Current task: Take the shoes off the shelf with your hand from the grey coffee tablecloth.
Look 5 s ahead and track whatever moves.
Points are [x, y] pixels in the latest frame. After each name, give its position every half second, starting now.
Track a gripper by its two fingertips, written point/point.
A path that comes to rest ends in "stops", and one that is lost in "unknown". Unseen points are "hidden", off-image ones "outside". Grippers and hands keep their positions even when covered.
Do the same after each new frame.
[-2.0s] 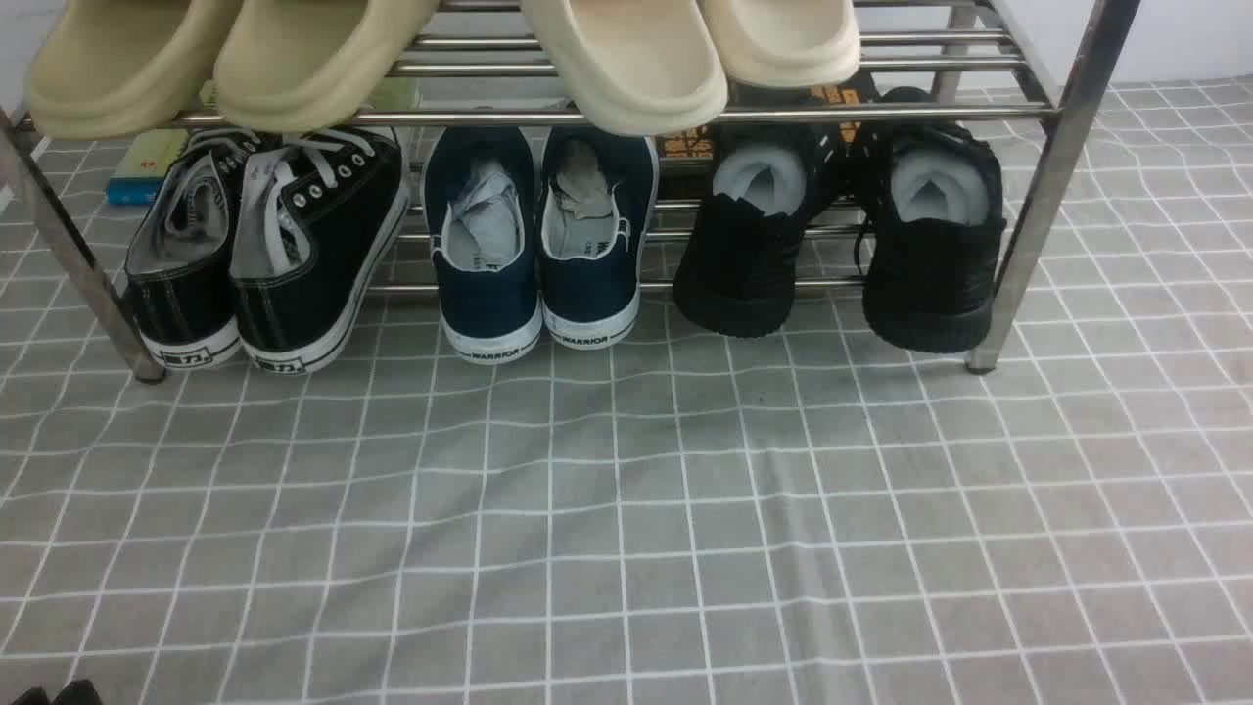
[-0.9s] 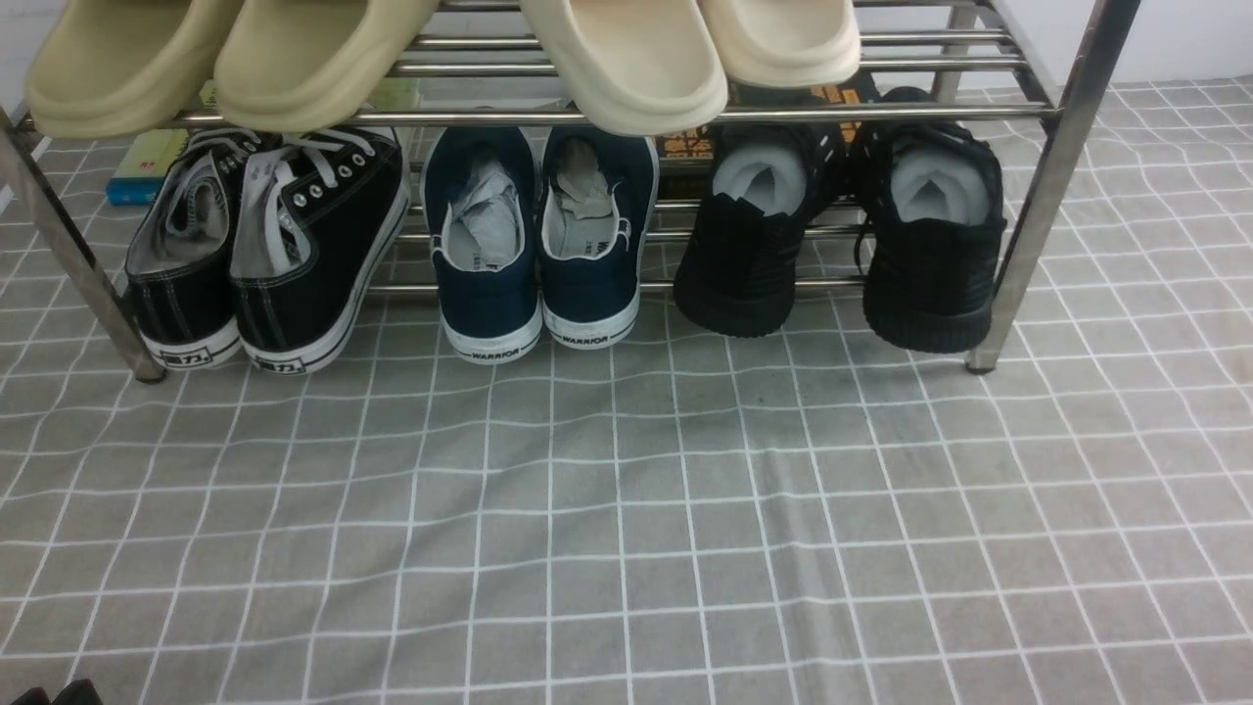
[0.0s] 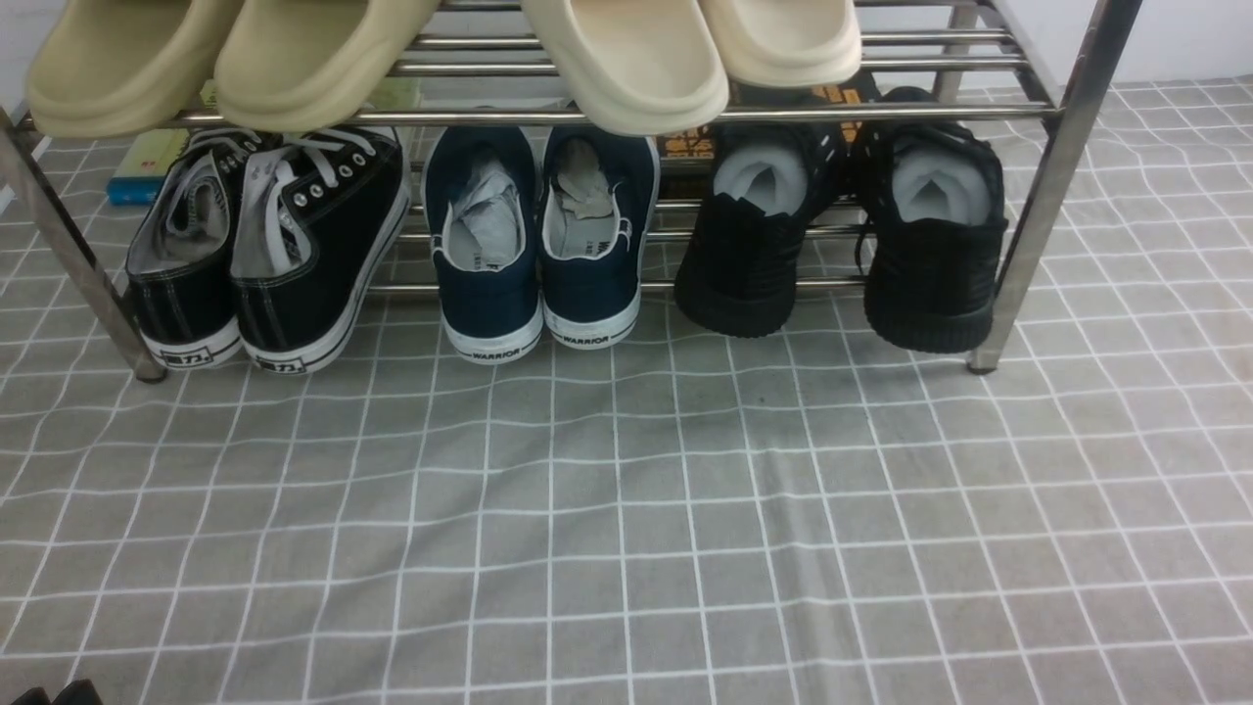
black knit sneaker: [754, 213] [754, 213] [754, 213] [754, 213] [754, 213] [754, 213] [763, 224] [802, 235] [819, 280] [817, 349] [802, 396]
robot's right gripper: outside outside [1075, 465]/[1095, 464] [780, 269]/[841, 227] [706, 271]/[758, 211] [681, 266]/[745, 221] [723, 247]/[727, 245] [806, 221]/[810, 218] [800, 327]/[804, 323] [810, 374]/[814, 369] [774, 411]/[777, 406]

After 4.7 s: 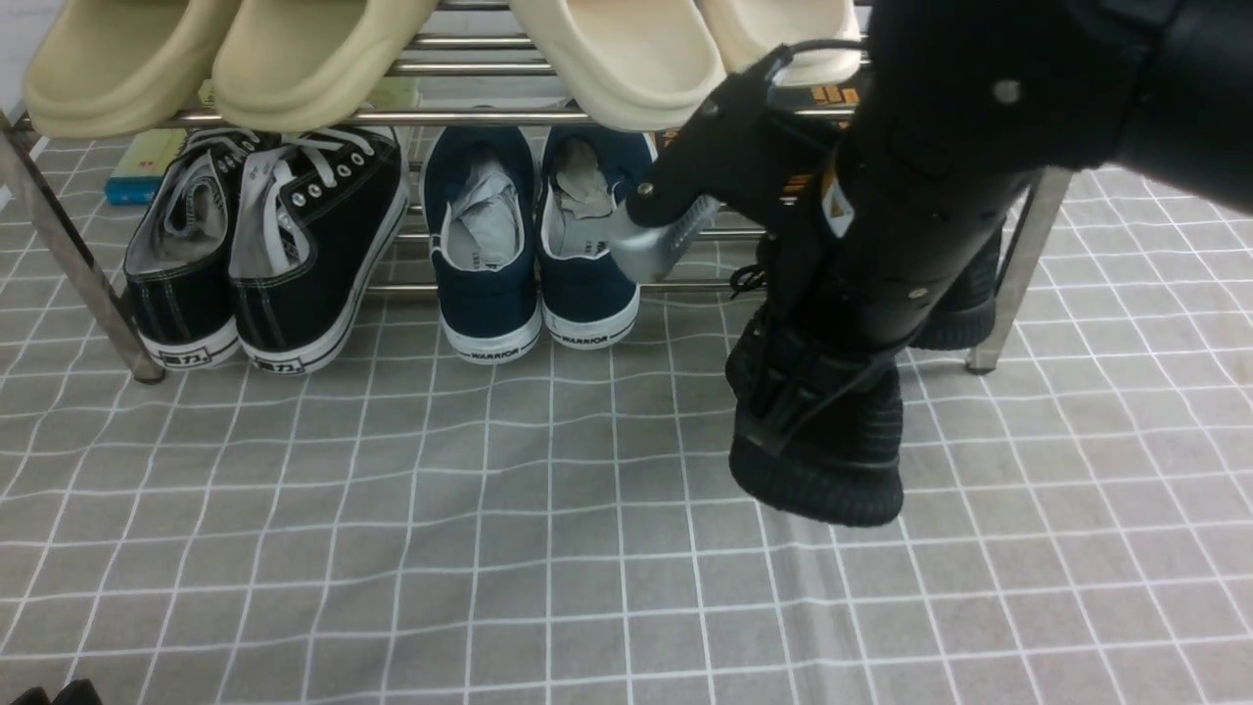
black knit sneaker: [816, 376] [792, 409] [767, 441] [742, 474] stops
black knit sneaker: [932, 223] [932, 223] [932, 223] [932, 223] [932, 223] [932, 223] [938, 296] [945, 386] [948, 454] [946, 488] [977, 454]
robot's right gripper: [800, 376]/[804, 370] [764, 420]/[767, 414] [738, 409]/[744, 396] [739, 349]/[798, 281] [878, 225]/[956, 190] [864, 257]/[923, 226] [929, 273]/[931, 271] [964, 455]/[969, 454] [941, 510]/[945, 508] [949, 532]/[955, 531] [974, 469]/[981, 468]

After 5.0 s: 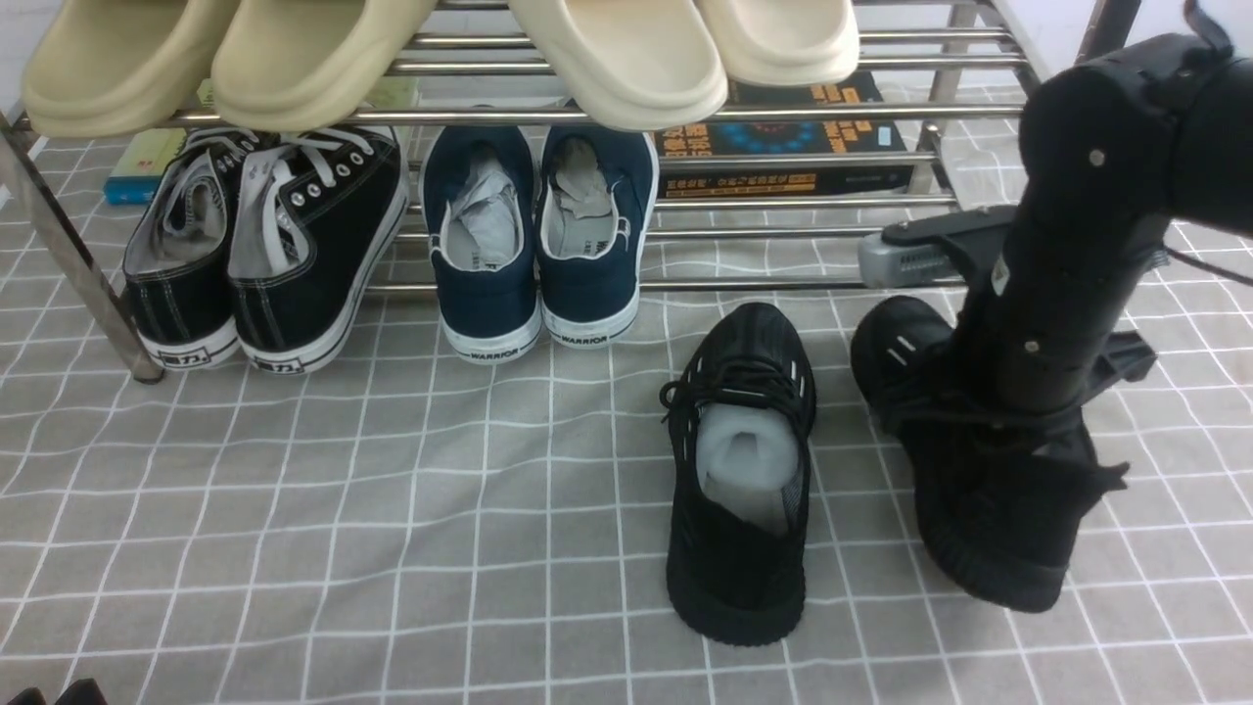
black knit sneaker: [973, 454] [958, 461] [943, 467] [932, 472] stops
robot's right gripper: [968, 471]/[975, 470] [902, 505]/[915, 504] [830, 469]/[896, 464] [1045, 339]/[1069, 331] outside outside [1251, 483]/outside outside outside stops

